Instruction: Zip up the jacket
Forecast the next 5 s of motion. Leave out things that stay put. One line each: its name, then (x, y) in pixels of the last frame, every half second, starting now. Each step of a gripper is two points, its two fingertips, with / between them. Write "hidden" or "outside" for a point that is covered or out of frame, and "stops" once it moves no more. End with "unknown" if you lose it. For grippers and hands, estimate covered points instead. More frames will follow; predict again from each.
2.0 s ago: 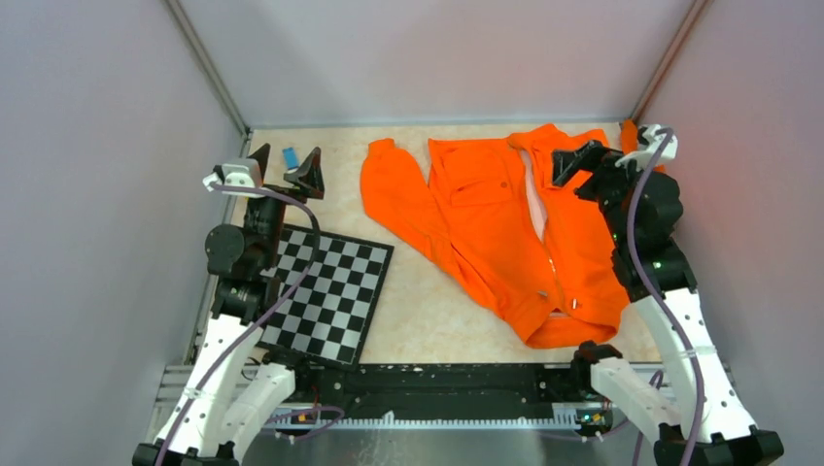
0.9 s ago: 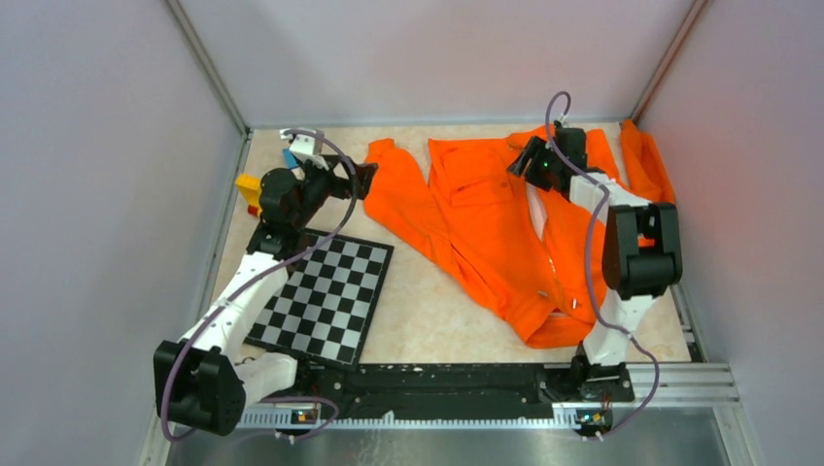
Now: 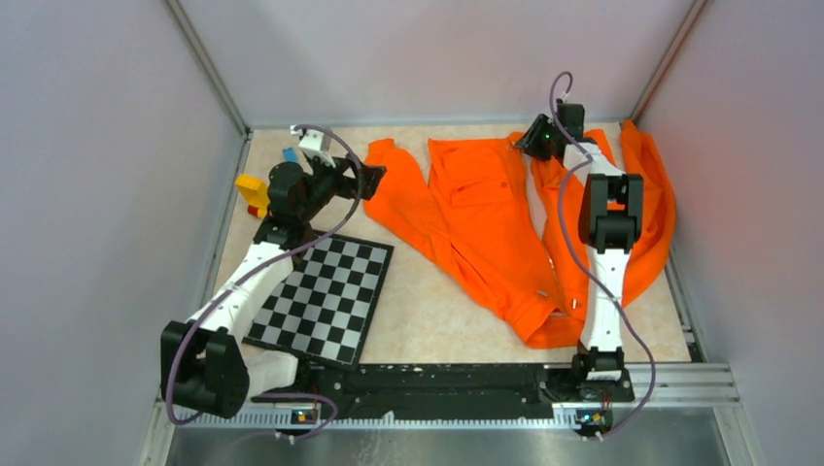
robot's left gripper: (354, 160)/(384, 168) (379, 185)/(407, 192) (399, 178)/(422, 182) (432, 148)/(443, 149) (445, 140)/(452, 147) (463, 148)/(469, 156) (467, 159)/(470, 164) (465, 158)/(467, 161) (466, 155)/(468, 157) (468, 158)/(468, 158) (467, 166)/(467, 166)
robot's right gripper: (516, 146)/(524, 151) (511, 148)/(514, 150) (504, 140)/(504, 140) (480, 159)/(480, 159) (476, 159)/(476, 159) (477, 160)/(477, 160) (477, 159)/(477, 159) (477, 157)/(477, 157) (477, 156)/(477, 156) (478, 162)/(478, 162) (499, 147)/(511, 149)

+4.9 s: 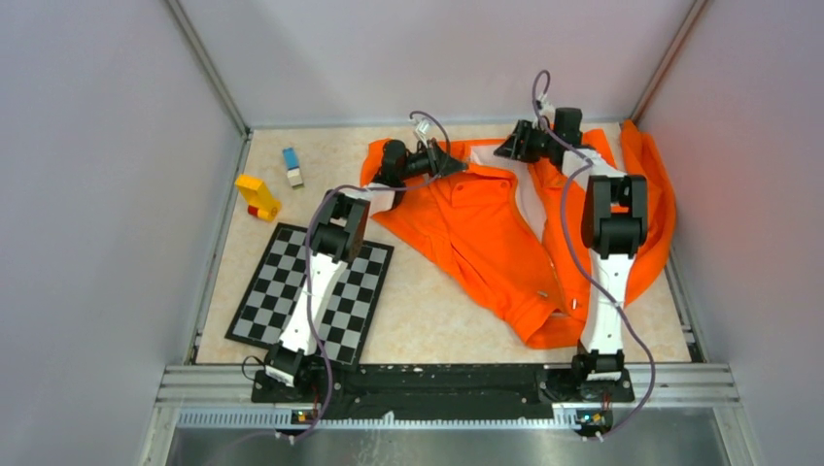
robot's left gripper: (467, 165)/(467, 165) (469, 168)/(469, 168) (470, 165)/(470, 165) (471, 167)/(471, 167) (474, 168)/(474, 168) (481, 168)/(481, 168) (480, 182)/(480, 182) (484, 189)/(484, 189) stops
robot's right gripper: (496, 153)/(505, 155) (513, 124)/(527, 123) (511, 142)/(522, 141) (514, 139)/(514, 139) (511, 140)/(511, 140) (508, 162)/(508, 162) (503, 169)/(503, 169) (502, 176)/(502, 176) (495, 179)/(495, 179) stops

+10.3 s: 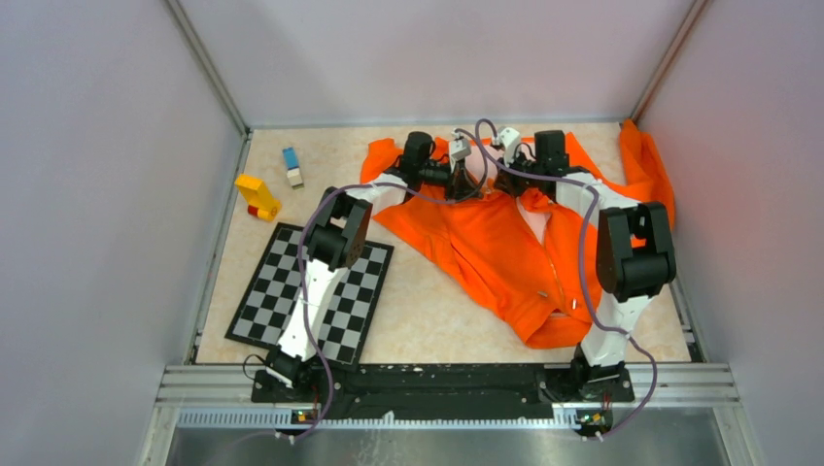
robot's left gripper: (483, 196)/(483, 196) (483, 195)/(483, 195) (482, 195)/(482, 195) (483, 191)/(483, 191) (482, 200)/(482, 200) (480, 201)/(480, 202) (465, 176)/(468, 184) (472, 173)/(477, 174) (472, 176)/(479, 177) stops

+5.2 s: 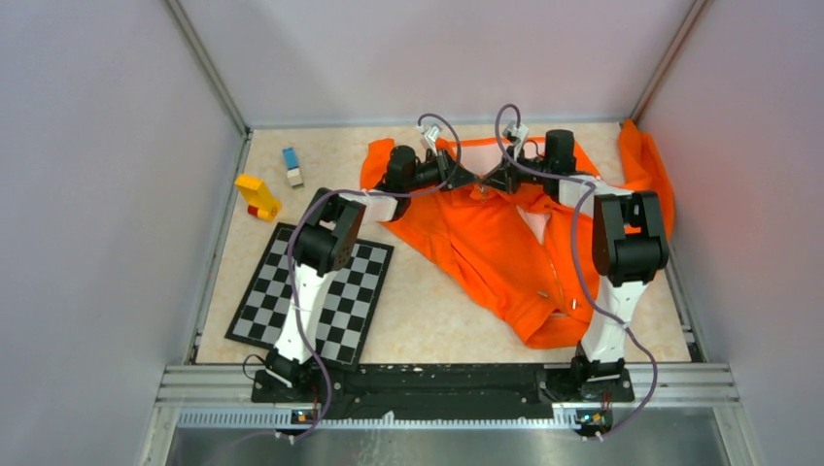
robot's left gripper: (479, 178)/(479, 178) (480, 182)/(480, 182) (474, 187)/(474, 187) (475, 183)/(475, 183) (475, 183)/(475, 183) (475, 183)/(475, 183) (474, 181)/(474, 181) (472, 183)/(472, 183) (468, 175)/(468, 175) (463, 129)/(471, 132) (436, 169)/(456, 163)
robot's right gripper: (480, 181)/(480, 181) (488, 180)/(501, 178) (483, 199)/(492, 198) (479, 200)/(486, 199) (477, 203)/(485, 201) (476, 195)/(481, 194) (472, 193)/(475, 192) (483, 198)/(483, 198) stops

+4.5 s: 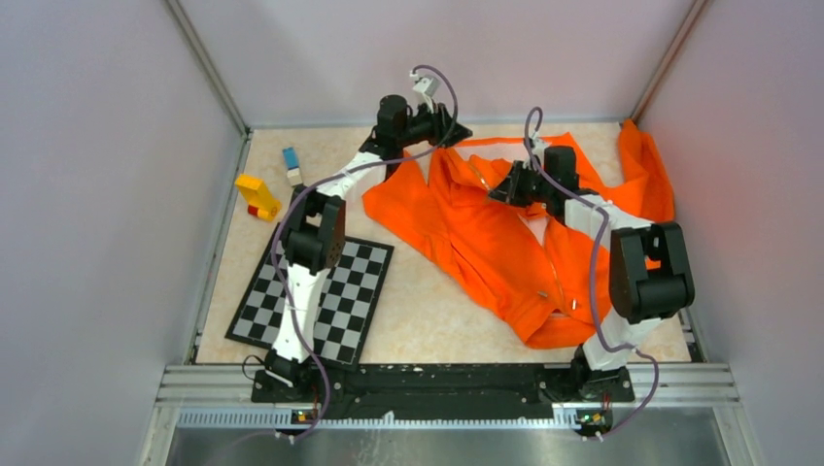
robot's left gripper: (463, 129)/(470, 132) (436, 170)/(457, 163) (471, 185)/(485, 178) (482, 173)/(482, 173) (484, 141)/(484, 141) (484, 126)/(484, 126) (482, 115)/(482, 115) (477, 118)/(477, 118) (464, 136)/(487, 134) (444, 126)/(473, 127) (306, 107)/(350, 146)
robot's right gripper: (490, 195)/(490, 195) (488, 197)/(488, 197) (488, 197)/(488, 197) (489, 197)/(489, 197) (503, 202)/(503, 202) (512, 241)/(512, 241) (541, 275)/(541, 275) (553, 319)/(553, 319) (557, 301)/(561, 303) (574, 183)/(602, 190) (703, 168)/(755, 180)

